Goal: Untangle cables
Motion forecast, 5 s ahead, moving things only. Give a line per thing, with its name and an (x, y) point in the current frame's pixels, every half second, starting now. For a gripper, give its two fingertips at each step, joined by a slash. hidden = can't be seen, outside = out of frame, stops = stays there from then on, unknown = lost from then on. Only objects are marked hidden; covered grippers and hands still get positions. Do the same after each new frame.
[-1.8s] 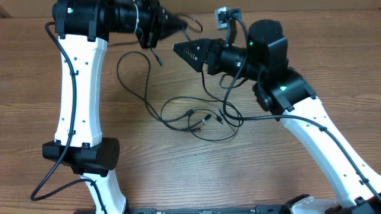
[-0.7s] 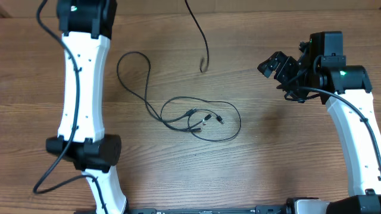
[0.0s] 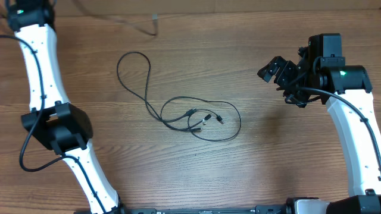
black cable with silver plugs: (107, 19) (90, 31) (76, 40) stops
black cable with black plugs: (152, 96) (152, 96) (152, 96) (152, 96) (152, 96) (152, 96) (152, 96) (152, 96) (152, 84) (139, 47) (110, 17)
thin black cable with white tag: (204, 117) (204, 117) (204, 117) (204, 117) (204, 117) (204, 117) (204, 117) (204, 117) (202, 117) (200, 113) (197, 108)
robot's left gripper: outside outside (62, 27)/(71, 11) (116, 60)/(135, 42) (128, 53)/(149, 44) (136, 59)/(153, 53) (139, 64)/(155, 59) (142, 66)/(152, 63) (146, 60)/(146, 60) outside outside
robot's right gripper: (260, 74)/(283, 91) (254, 77)/(279, 94) (252, 77)/(277, 92) (254, 77)/(279, 92) (253, 69)/(278, 84) stops

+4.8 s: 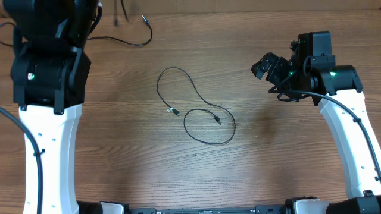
black cable with black plugs: (118, 8) (99, 31) (80, 53) (64, 72) (61, 78) (60, 84) (60, 90) (58, 93) (58, 92) (59, 87) (59, 80)
robot's left gripper: outside outside (42, 8)/(42, 8) (11, 47)/(11, 47) (3, 75)/(3, 74) (1, 69)/(17, 57) (8, 98)/(26, 82) (2, 128)/(16, 107) (18, 117)/(20, 114) (20, 109)/(21, 109) (17, 86)/(17, 86)

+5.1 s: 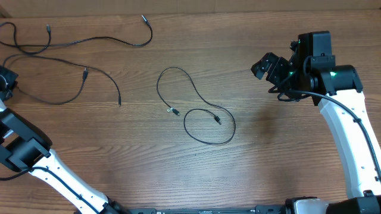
black cable with black plugs: (60, 78) (60, 79) (61, 80) (62, 81) (62, 82) (63, 81) (64, 80) (64, 79) (64, 80) (61, 83) (57, 86)
robot's left gripper: (12, 86)/(13, 85) (24, 92)/(28, 81) (68, 80)/(78, 77) (81, 84)/(86, 85) (81, 76)/(81, 76) (83, 61)/(87, 57) (76, 63)/(84, 56) (67, 63)/(75, 55) (70, 67)/(71, 67) (53, 85)/(54, 84) (30, 84)/(45, 69)

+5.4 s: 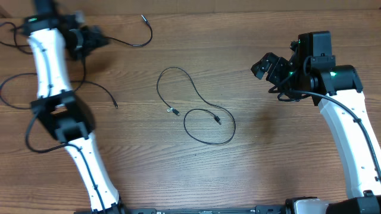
thin black cable with white tag: (197, 108) (197, 108) (197, 108) (197, 108) (197, 108) (197, 108) (193, 107) (188, 93) (138, 85) (86, 82) (97, 89)
robot's left gripper: (91, 52)/(109, 42) (162, 66)/(185, 63) (176, 85)/(200, 82) (203, 93)/(225, 91) (217, 106)/(236, 102) (221, 109)/(235, 105) (223, 107)/(223, 107) (214, 80)/(214, 80) (116, 45)/(116, 45) (64, 51)/(65, 51) (83, 47)/(83, 47)
robot's right gripper: (254, 69)/(278, 84) (254, 69)/(278, 84) (253, 69)/(278, 84) (304, 75)/(324, 99) (320, 75)/(338, 101) stops

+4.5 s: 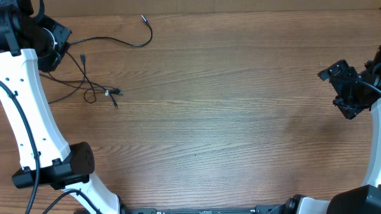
thin black cable with white tag: (82, 82) (98, 89) (114, 97) (117, 109) (76, 135) (52, 149) (49, 152) (46, 157) (43, 161) (42, 164) (42, 164)
robot's left gripper: (65, 51)/(65, 50) (86, 47)/(86, 47) (114, 57)/(114, 57) (115, 84)/(115, 84) (33, 117)/(33, 117) outside outside outside outside outside outside/(16, 144)

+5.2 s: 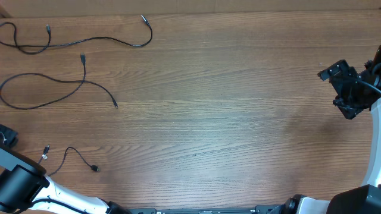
thin black cable with white tag: (42, 164) (42, 161) (43, 159) stops
robot's left gripper: (6, 156)/(13, 148) (4, 146)/(4, 146) outside (6, 142)/(16, 119) (21, 92)/(33, 72) (122, 65)/(143, 57) (103, 76)/(142, 74) (96, 97)/(136, 95) (102, 100)/(141, 99) (86, 153)/(126, 158) (81, 163)/(122, 168)
robot's right gripper: (320, 75)/(338, 101) (320, 75)/(338, 101) (320, 75)/(338, 101) (320, 75)/(338, 101) (320, 75)/(338, 101) (318, 72)/(334, 99) (305, 83)/(324, 107) (314, 132)/(344, 145) (316, 140)/(347, 154) (314, 137)/(348, 146) (313, 137)/(349, 144)

